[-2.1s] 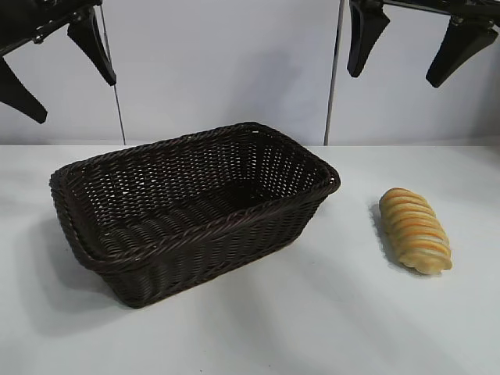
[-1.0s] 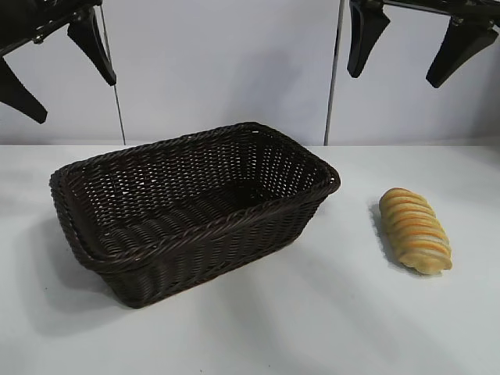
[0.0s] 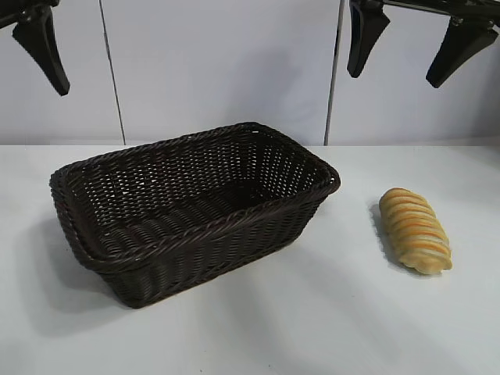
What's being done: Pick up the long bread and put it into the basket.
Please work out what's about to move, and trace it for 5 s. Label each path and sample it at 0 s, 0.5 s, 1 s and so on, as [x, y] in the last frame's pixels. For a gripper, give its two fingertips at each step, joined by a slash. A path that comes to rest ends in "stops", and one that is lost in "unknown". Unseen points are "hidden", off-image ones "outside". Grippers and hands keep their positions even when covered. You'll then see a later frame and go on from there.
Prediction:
dark wicker basket: [195, 212] [195, 212] [195, 212] [195, 212] [194, 214] [194, 216] [194, 218] [219, 191] [230, 151] [243, 208] [244, 212]
left gripper: [0, 125]/[64, 94] [12, 189]/[83, 151] [23, 254]/[102, 209] [29, 265]/[107, 225] [40, 260]/[102, 230] [53, 251]/[95, 232] [66, 243]/[88, 234] [92, 198]/[110, 194] [107, 149]/[123, 145] [128, 193]/[144, 191] [112, 193]/[163, 186]

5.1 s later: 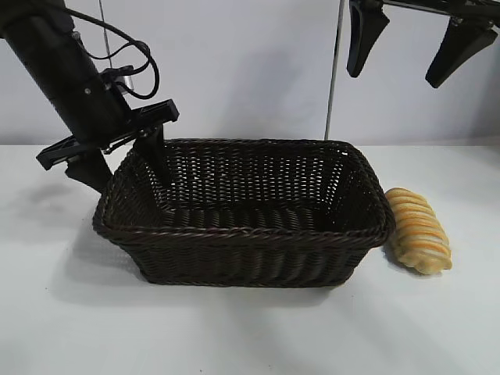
left gripper: [108, 193]/[168, 184] [82, 165]/[157, 146] [56, 129]/[136, 109] [38, 125]/[121, 107] [40, 127]/[125, 106] [42, 126]/[127, 103] [45, 123]/[128, 100] [48, 120]/[130, 97] stops
right gripper: [354, 77]/[433, 86] [354, 77]/[433, 86] [354, 77]/[433, 86] [353, 76]/[432, 86] [352, 76]/[431, 86] [355, 72]/[437, 83] [395, 98]/[474, 101] [423, 162]/[498, 164] [416, 185]/[498, 191] [425, 192]/[498, 204] [429, 199]/[498, 217]

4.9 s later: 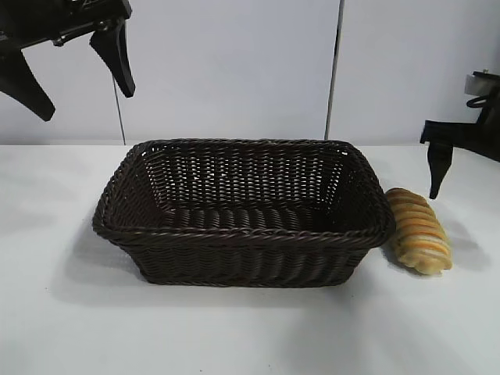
long ridged bread: [415, 230] [415, 230] [417, 230] [421, 230] [433, 175] [420, 112] [349, 94] [306, 127] [273, 174] [263, 196] [260, 211]
right gripper: [432, 198]/[498, 215] [414, 205]/[491, 231] [414, 210]/[471, 232] [427, 215]/[440, 222] [436, 155]/[448, 160] [414, 92]/[427, 96] [338, 75]/[350, 77] [295, 111]/[307, 110] [263, 163]/[274, 159] [249, 180]/[268, 171] [237, 177]/[278, 161]

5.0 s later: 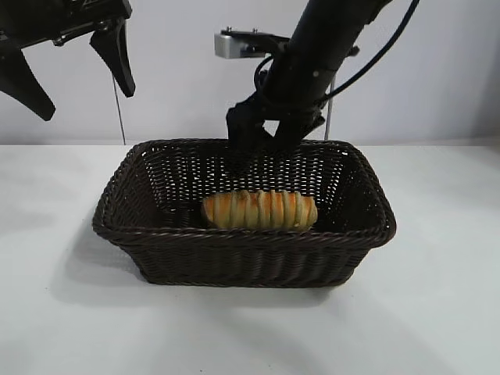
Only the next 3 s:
right gripper: [236, 177]/[279, 160] [274, 97]/[348, 98] [294, 92]/[369, 96] [313, 88]/[389, 94] [323, 86]/[400, 92] [327, 85]/[404, 91] [331, 85]/[408, 90]

